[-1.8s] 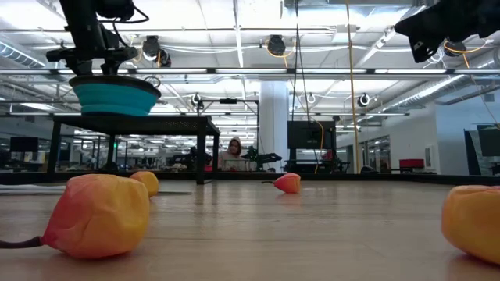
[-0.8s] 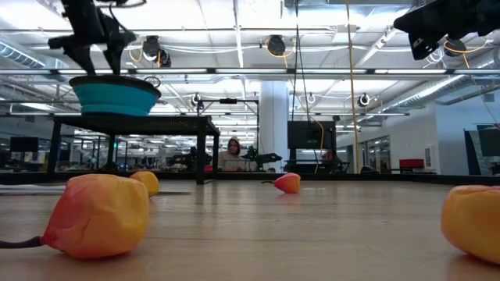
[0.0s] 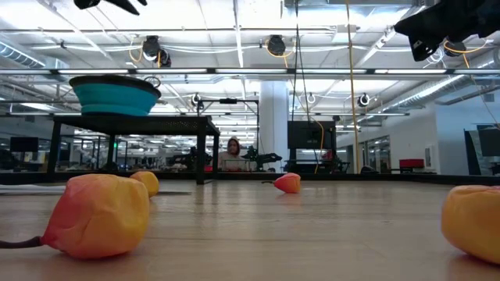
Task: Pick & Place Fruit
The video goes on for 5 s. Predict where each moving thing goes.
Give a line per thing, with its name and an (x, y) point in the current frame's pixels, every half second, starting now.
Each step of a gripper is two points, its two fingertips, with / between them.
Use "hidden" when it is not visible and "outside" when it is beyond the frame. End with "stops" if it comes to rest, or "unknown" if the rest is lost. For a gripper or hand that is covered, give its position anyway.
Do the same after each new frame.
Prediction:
robot's left gripper: (141, 16)/(147, 7) outside outside outside (40, 6)/(42, 6) outside outside outside outside/(1, 69) outside/(26, 86) outside/(36, 87)
robot's right gripper: (395, 30)/(395, 30) (396, 34)/(396, 34) (412, 28)/(412, 28) (413, 32)/(413, 32) (414, 32)/(414, 32) (415, 36)/(415, 36) stops

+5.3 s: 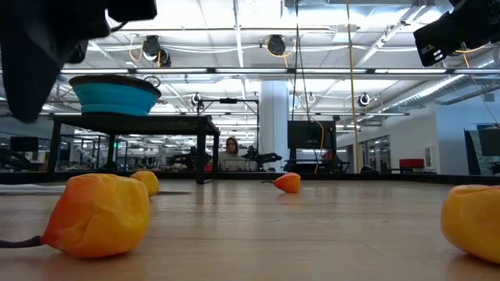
orange round fruit: hidden hidden hidden hidden hidden (0, 180) (92, 122) (200, 20) hidden hidden hidden
robot's left gripper: outside/(30, 127) outside/(55, 163) outside/(17, 181) outside outside outside (103, 169)/(117, 160) (211, 46)/(224, 33) outside outside outside

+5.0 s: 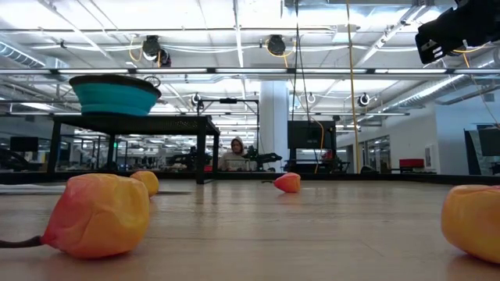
orange round fruit: hidden hidden hidden hidden hidden hidden hidden (159, 58) (147, 65) (141, 69) hidden
robot's left gripper: outside outside outside outside outside (262, 15)/(271, 4) (207, 62)/(215, 58) (158, 66)/(165, 66) (137, 77)/(144, 78) (133, 85)/(139, 86) (133, 91)/(139, 92)
robot's right gripper: (420, 34)/(420, 34) (420, 34)/(420, 34) (420, 34)/(420, 34) (420, 34)/(420, 34) (420, 34)/(420, 34) (420, 34)/(420, 34) (419, 44)/(419, 44) (409, 54)/(409, 54) stops

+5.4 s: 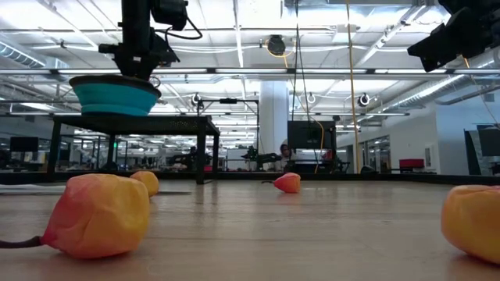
robot's left gripper: (132, 91)/(141, 93) (134, 73)/(146, 74) (149, 48)/(153, 47) (166, 31)/(166, 31) (179, 5)/(179, 5) (173, 17)/(173, 17) (149, 27)/(149, 27) (132, 33)/(132, 33) (114, 28)/(114, 28) (107, 24)/(107, 24) (106, 24)/(105, 22)
robot's right gripper: (409, 54)/(409, 54) (409, 54)/(409, 54) (407, 46)/(407, 46) (403, 40)/(403, 40) (387, 45)/(387, 45) (358, 48)/(358, 48) (329, 53)/(329, 53) (301, 75)/(301, 75) (281, 96)/(281, 96) (291, 115)/(287, 124) (288, 146)/(282, 151)

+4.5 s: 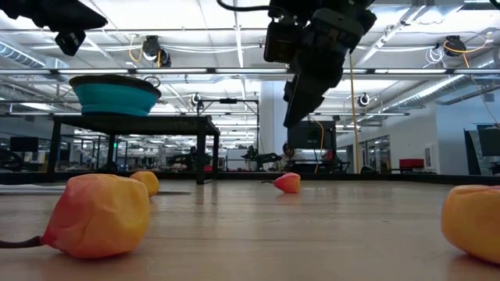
red-yellow pear: (287, 183) (287, 183) (287, 183) (287, 183) (287, 183) (287, 183) (284, 173) (262, 67) hidden hidden hidden
robot's right gripper: (291, 115)/(287, 124) (288, 146)/(282, 151) (285, 165)/(280, 166) (290, 175)/(283, 175) (293, 187)/(288, 186) (292, 187)/(288, 186) (287, 175)/(285, 175) (261, 25)/(258, 32) outside outside outside

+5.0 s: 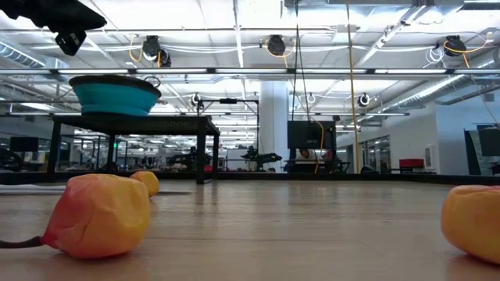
red-yellow pear: hidden hidden hidden hidden (284, 1) hidden hidden (284, 0) (283, 1) (256, 3) (197, 4)
robot's left gripper: (106, 25)/(105, 23) (115, 14)/(114, 12) outside outside outside outside outside outside outside outside (197, 1)/(200, 0)
robot's right gripper: outside outside (273, 12)/(276, 14) (273, 15)/(274, 21) outside/(276, 1) outside outside outside outside/(280, 7) (298, 17)/(290, 42) (297, 28)/(293, 38)

